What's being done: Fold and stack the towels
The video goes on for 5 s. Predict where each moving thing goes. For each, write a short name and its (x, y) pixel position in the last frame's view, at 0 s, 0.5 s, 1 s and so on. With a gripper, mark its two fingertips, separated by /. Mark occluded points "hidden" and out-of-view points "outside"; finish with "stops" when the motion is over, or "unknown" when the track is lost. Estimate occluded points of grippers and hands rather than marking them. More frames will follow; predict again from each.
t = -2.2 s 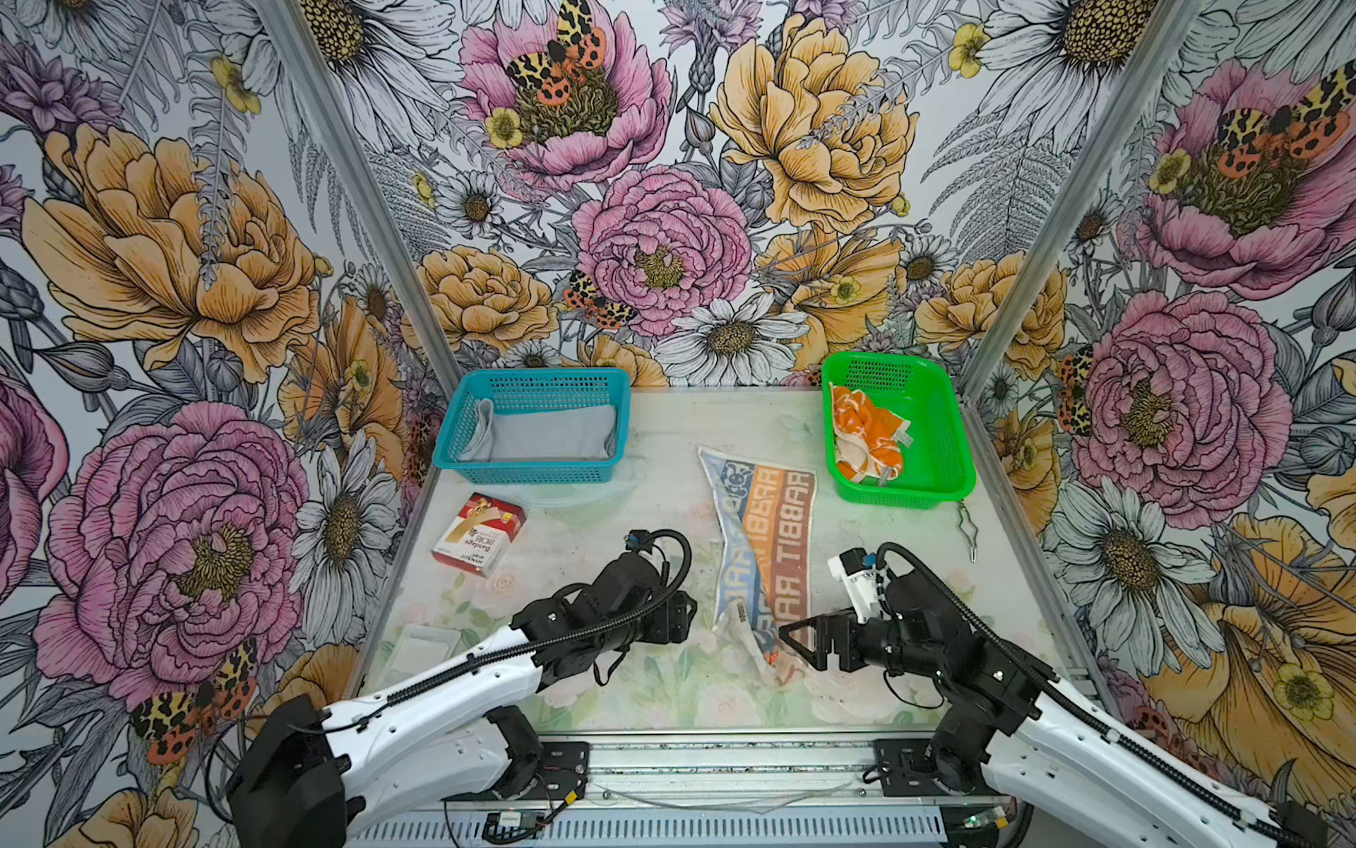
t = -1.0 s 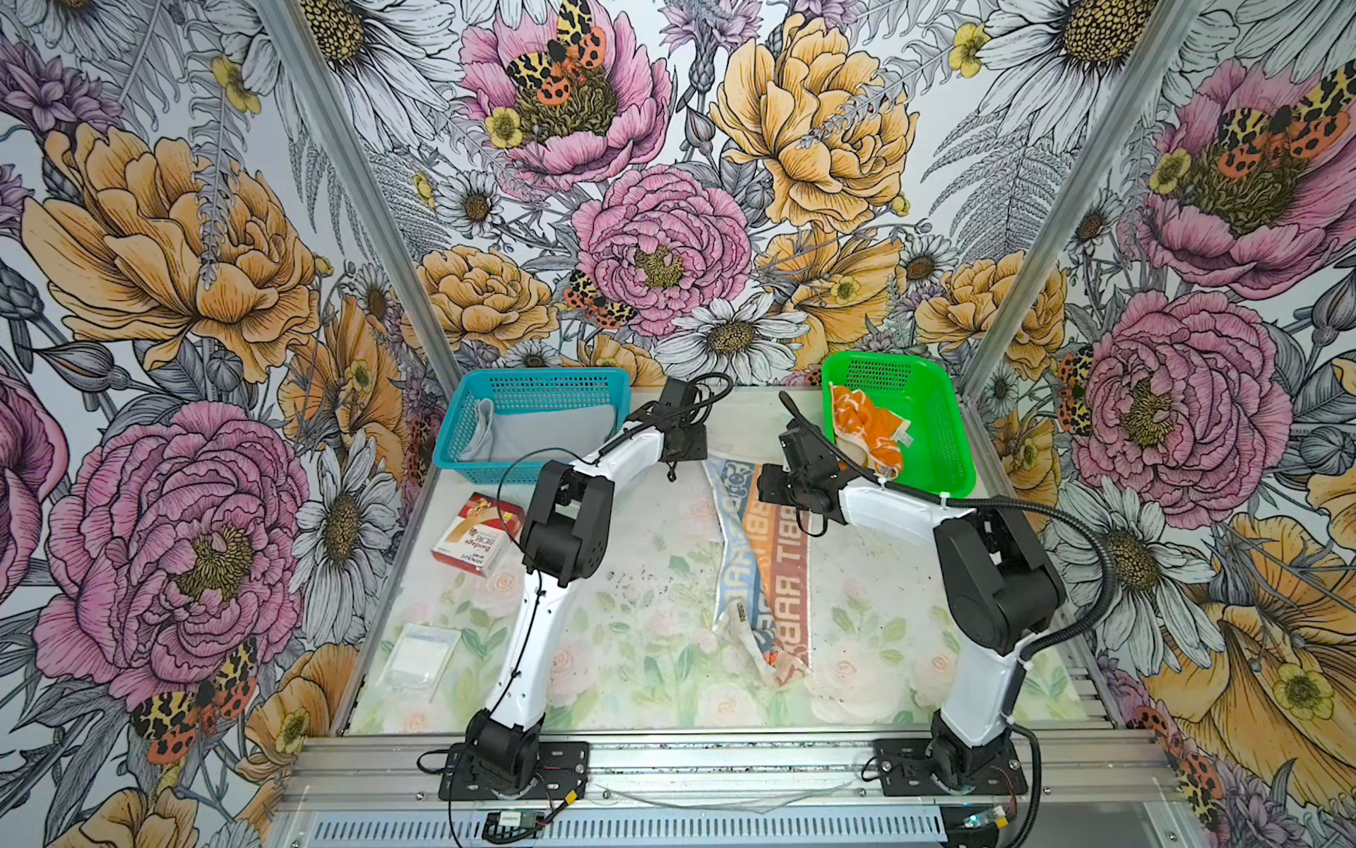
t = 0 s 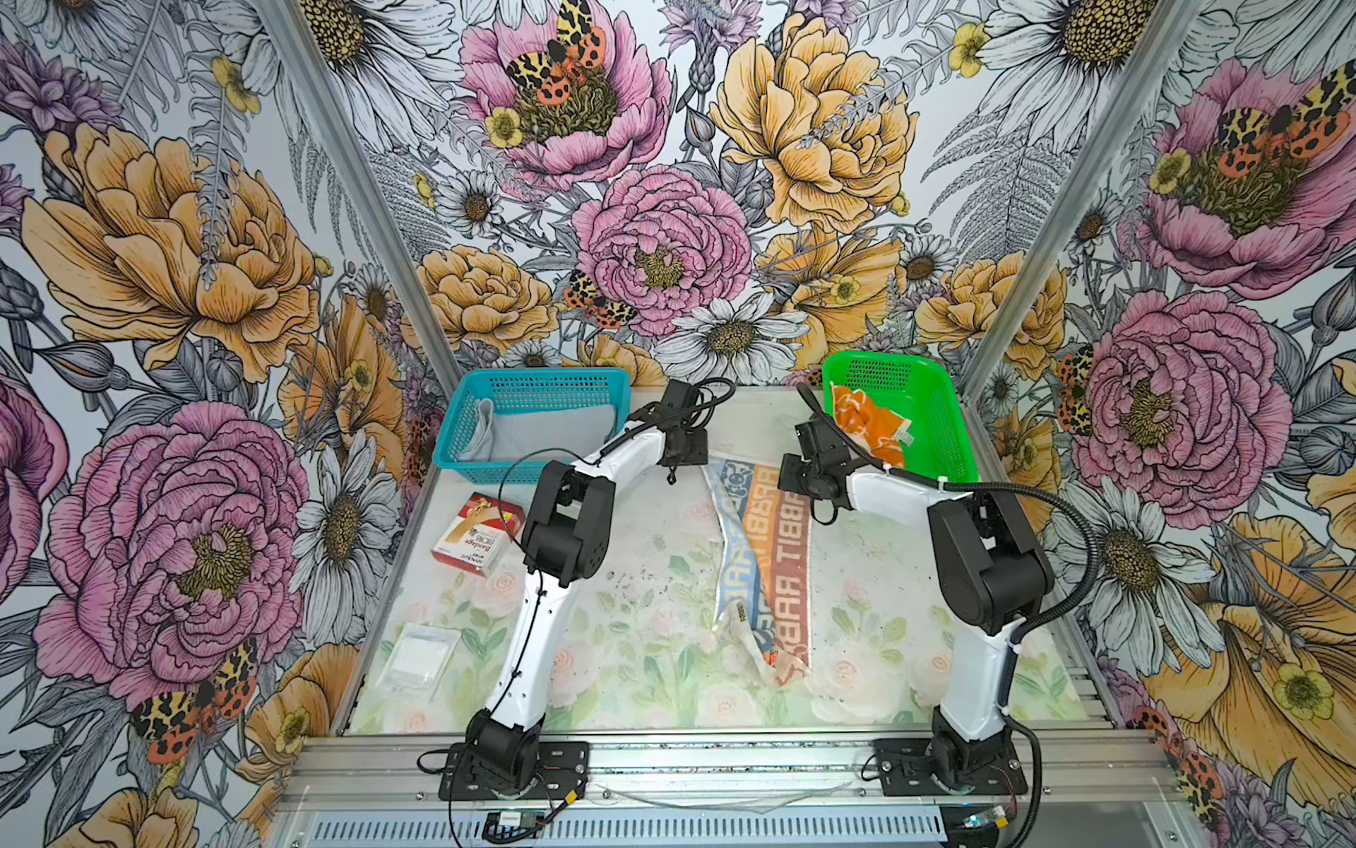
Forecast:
striped RABBIT towel: (761, 558) (761, 558) (761, 558) (761, 558) (761, 558) (761, 558) (755, 538) (725, 414) (756, 434) (746, 524) (726, 561)
left gripper: (703, 445)/(699, 462) (702, 447)/(698, 463) (700, 450)/(696, 464) (701, 451)/(696, 463) (709, 447)/(705, 456) (706, 453)/(704, 458) (703, 432)/(701, 437) (671, 313)/(671, 319) (670, 360)/(670, 366) (669, 413)/(669, 419) (664, 433)/(664, 440)
right gripper: (784, 460)/(780, 485) (787, 459)/(783, 483) (791, 457)/(786, 480) (794, 456)/(788, 477) (794, 456)/(788, 477) (793, 460)/(788, 477) (792, 448)/(790, 454) (822, 344)/(822, 351) (853, 372)/(853, 378) (857, 414)/(855, 420) (800, 435)/(800, 442)

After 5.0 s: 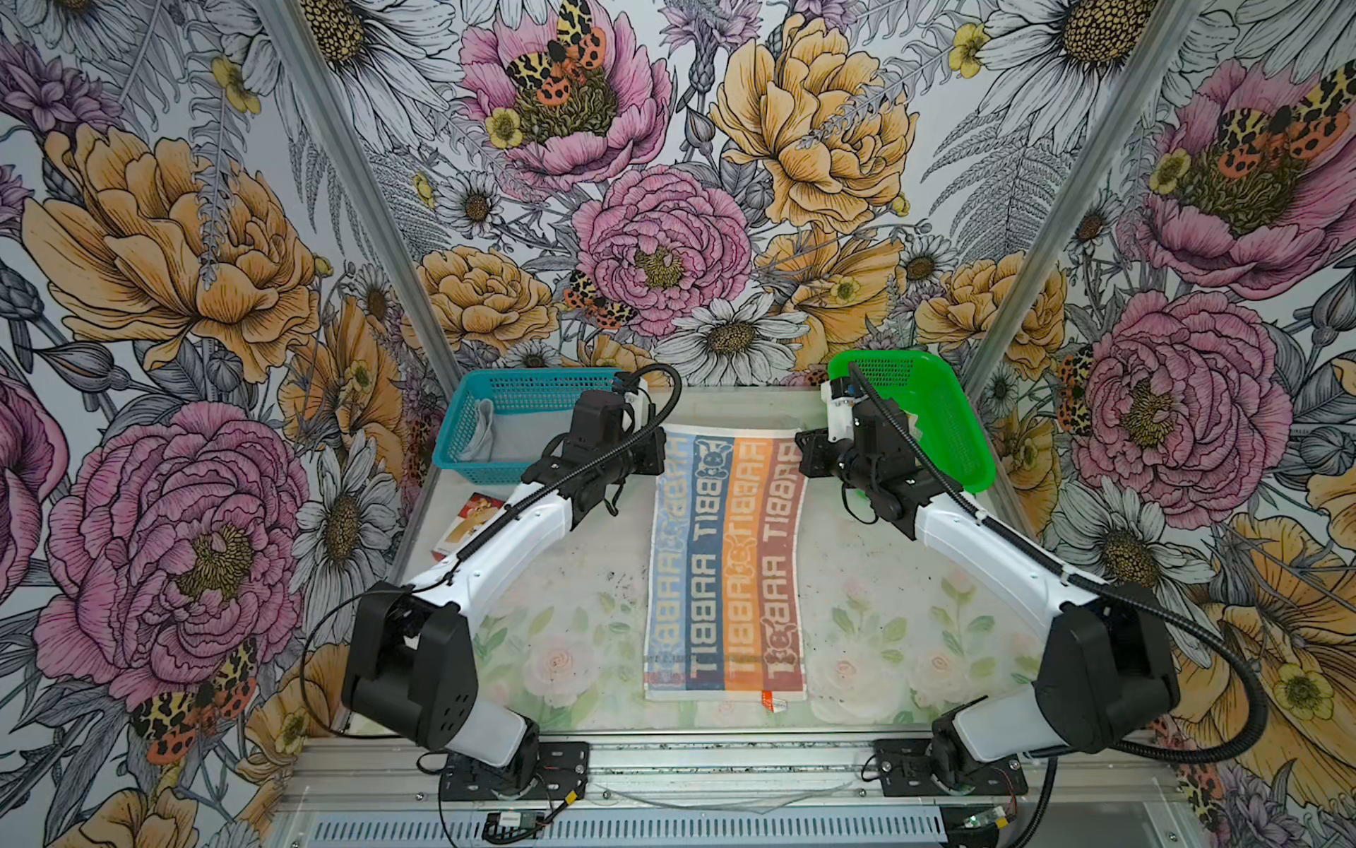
left gripper: (663, 435)/(663, 441) (676, 428)/(676, 435) (676, 396)/(674, 418) (701, 420)/(695, 445) (655, 598)/(648, 619) (642, 647)/(636, 661) (648, 644)/(641, 658) (653, 642)/(647, 655) (653, 649)/(651, 655) (659, 659)/(656, 666) (660, 613)/(658, 618)
right gripper: (797, 437)/(797, 443) (778, 437)/(778, 443) (773, 386)/(782, 409) (784, 422)/(803, 456) (794, 613)/(816, 636) (792, 653)/(811, 674) (781, 653)/(802, 672) (778, 656)/(795, 672) (791, 660)/(792, 666) (803, 677)/(804, 681) (799, 630)/(801, 634)

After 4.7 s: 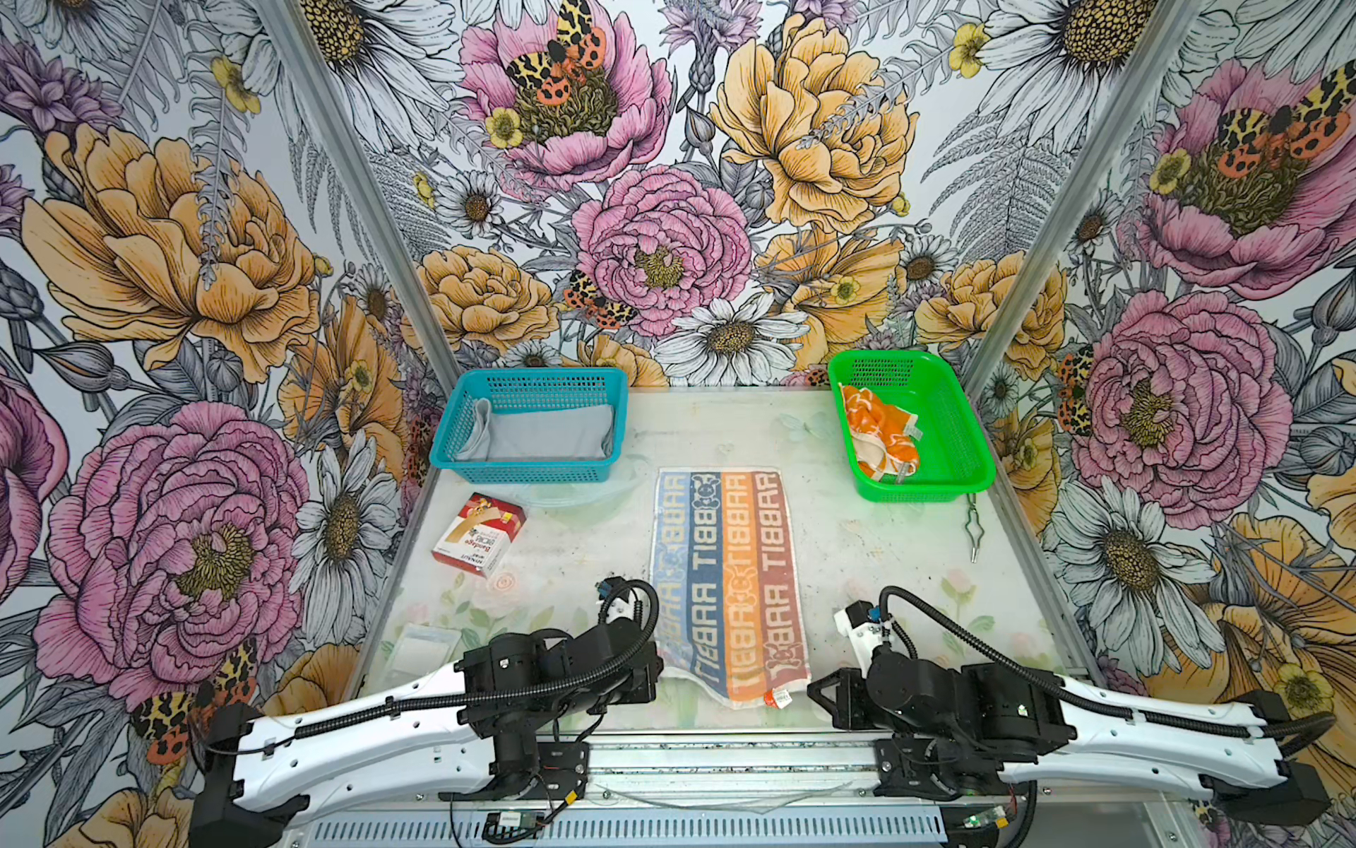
striped RABBIT towel: (727, 585) (723, 558) (720, 534) (720, 530) (720, 527) stops
left gripper: (661, 664)/(659, 670) (660, 579)/(658, 584) (661, 502)/(659, 507) (665, 482)/(663, 486) (668, 469)/(666, 473) (670, 466)/(667, 471) (671, 460)/(665, 471) (672, 501)/(669, 521) (654, 572)/(648, 589) (651, 569)/(643, 585) (652, 565)/(644, 578)
right gripper: (807, 687)/(809, 691) (793, 591)/(795, 596) (784, 502)/(784, 509) (781, 488)/(781, 494) (779, 479)/(780, 483) (777, 477)/(780, 482) (777, 472)/(784, 479) (783, 497)/(795, 508) (792, 582)/(809, 596) (785, 577)/(803, 596) (783, 566)/(803, 587)

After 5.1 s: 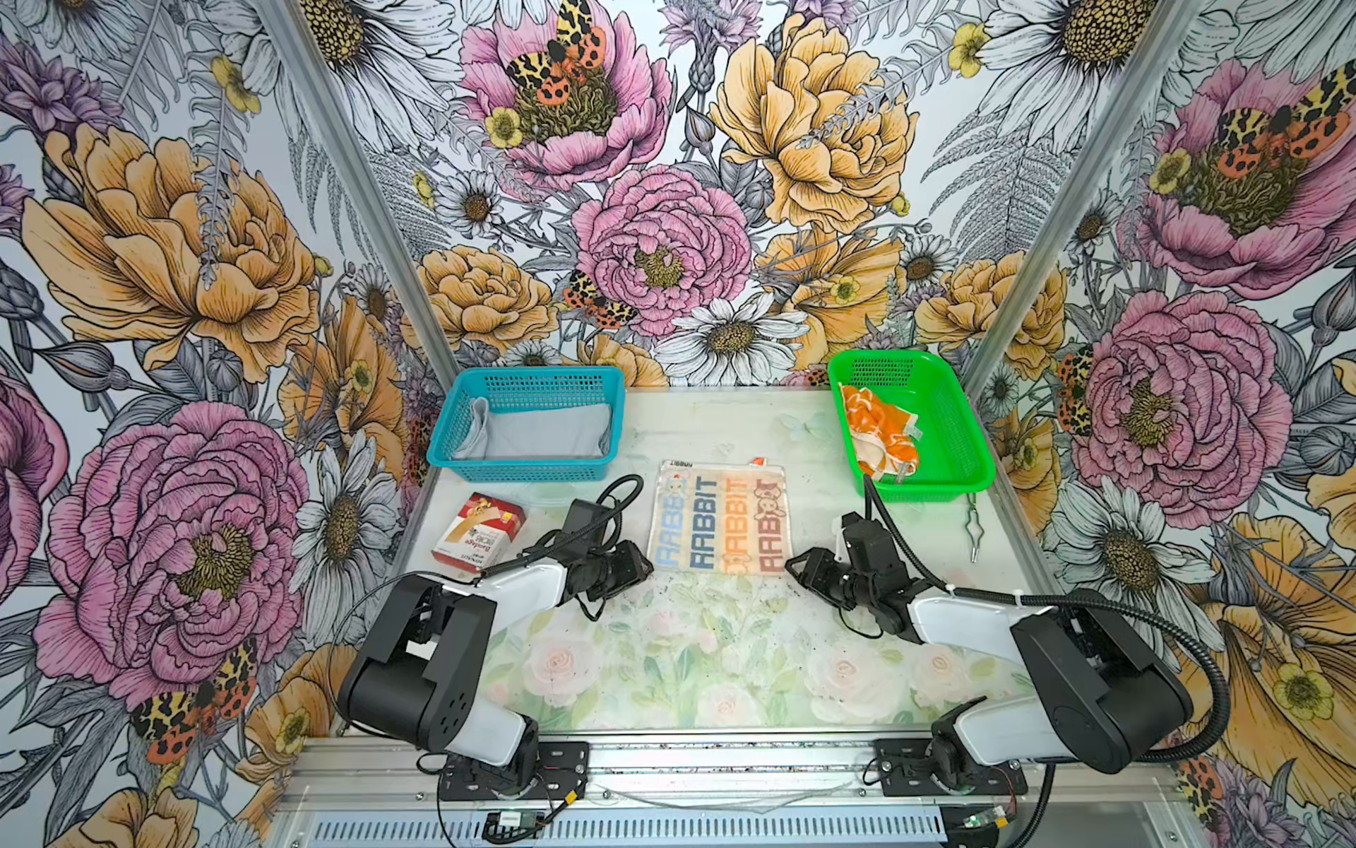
striped RABBIT towel: (720, 519) (720, 519) (720, 519) (722, 541) (724, 562) (725, 569) (727, 559) (725, 555) stops
left gripper: (653, 564)/(644, 577) (656, 561)/(650, 569) (659, 558)/(657, 562) (656, 580)/(654, 585) (652, 603)/(650, 607) (655, 597)/(653, 601) (660, 553)/(658, 558) (659, 531)/(657, 535) (661, 515)/(659, 519) (661, 511)/(659, 517) (664, 497)/(662, 508)
right gripper: (784, 564)/(803, 585) (783, 567)/(793, 581) (782, 570)/(784, 577) (788, 586)/(790, 591) (795, 601)/(797, 606) (800, 593)/(802, 598) (794, 554)/(796, 560) (788, 532)/(790, 536) (788, 520)/(790, 524) (788, 522)/(792, 528) (781, 509)/(794, 521)

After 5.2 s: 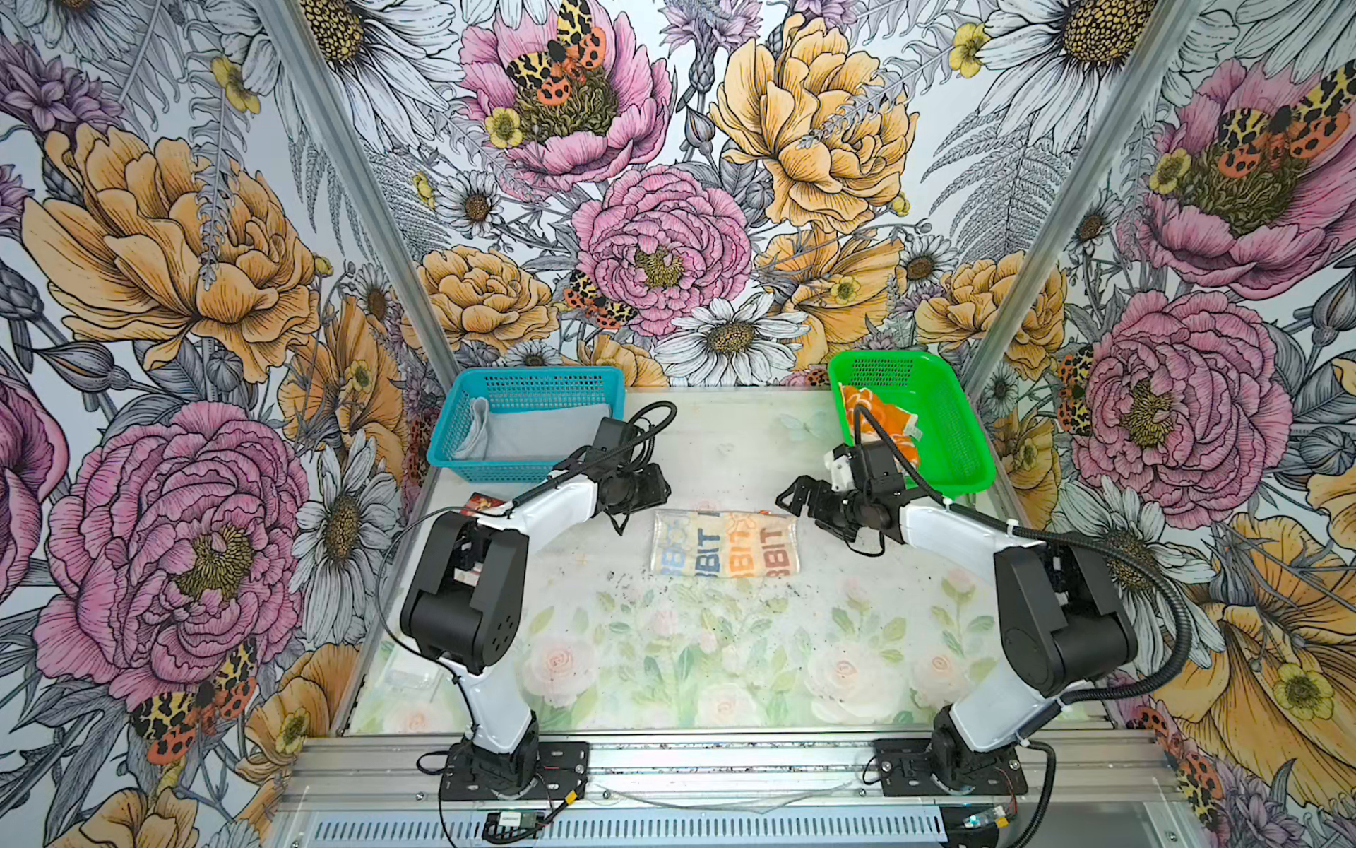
striped RABBIT towel: (725, 545) (725, 545) (733, 549) (733, 549) (735, 549) (739, 547) (739, 547) (739, 546) (734, 541) (710, 526) (689, 507)
left gripper: (667, 485)/(665, 500) (693, 536)/(684, 549) (682, 530)/(674, 543) (670, 517)/(661, 532) (676, 532)/(667, 541) (689, 526)/(682, 532) (699, 522)/(694, 530) (701, 523)/(697, 530) (694, 521)/(692, 527) (678, 496)/(675, 501) (665, 470)/(662, 476)
right gripper: (775, 498)/(794, 513) (729, 543)/(752, 555) (750, 553)/(771, 568) (767, 547)/(782, 562) (733, 530)/(752, 545) (737, 528)/(756, 541) (737, 528)/(756, 541) (739, 522)/(758, 536) (744, 513)/(764, 529) (753, 507)/(776, 530) (747, 514)/(770, 542)

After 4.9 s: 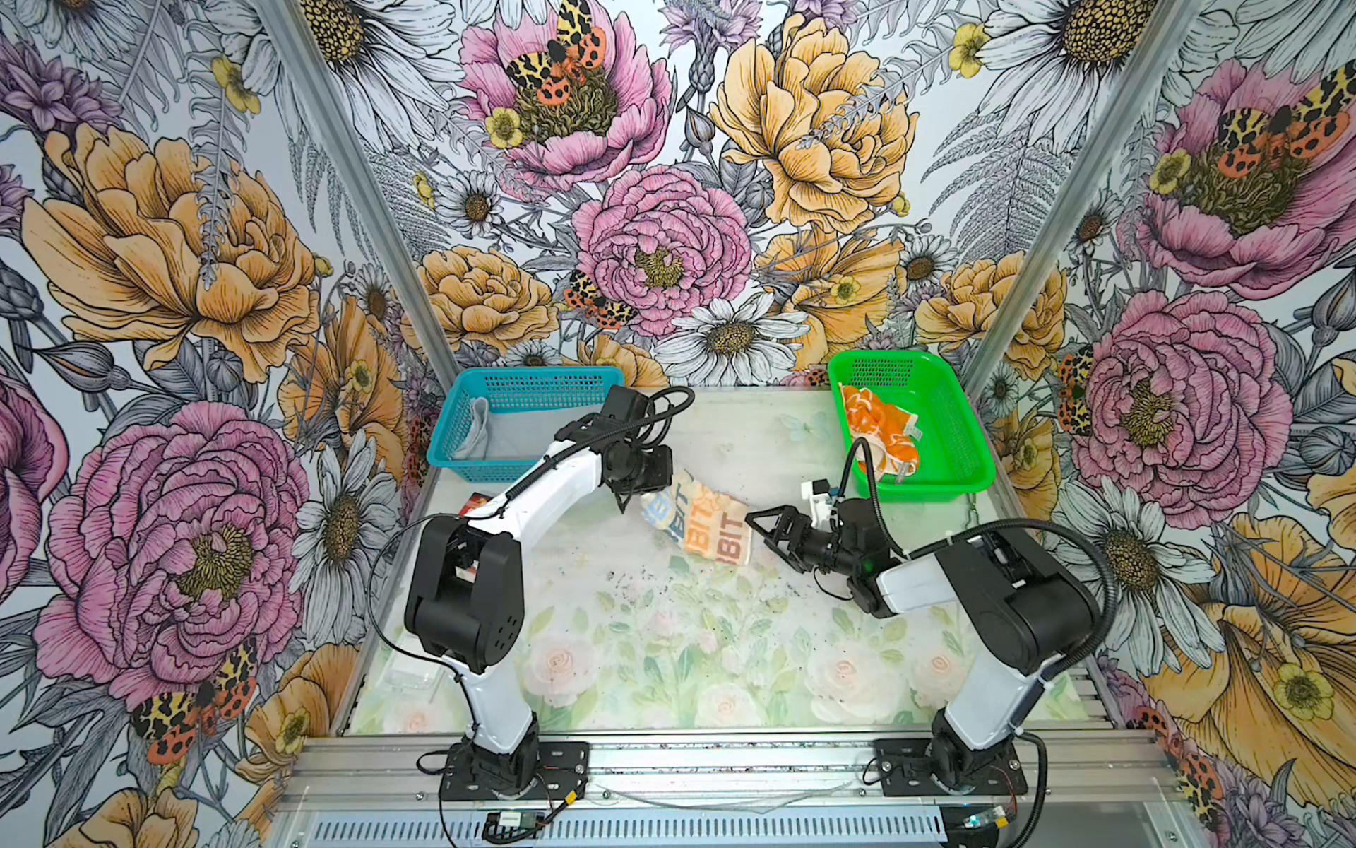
striped RABBIT towel: (695, 517) (668, 467) (626, 432) (619, 422) (598, 413) (579, 422) (559, 431) (550, 432) (543, 432) stops
left gripper: (667, 479)/(665, 485) (654, 434)/(650, 439) (624, 398)/(620, 402) (607, 389)/(603, 393) (578, 382)/(574, 386) (555, 392)/(551, 396) (532, 403)/(528, 407) (517, 398)/(510, 404) (552, 421)/(540, 428) (614, 420)/(595, 426) (682, 428)/(663, 439)
right gripper: (746, 517)/(769, 545) (750, 502)/(774, 531) (753, 499)/(778, 528) (754, 500)/(778, 530) (748, 501)/(773, 530) (742, 501)/(767, 529) (736, 502)/(762, 528) (732, 502)/(759, 528) (727, 504)/(755, 531) (743, 494)/(767, 528) (773, 479)/(797, 522)

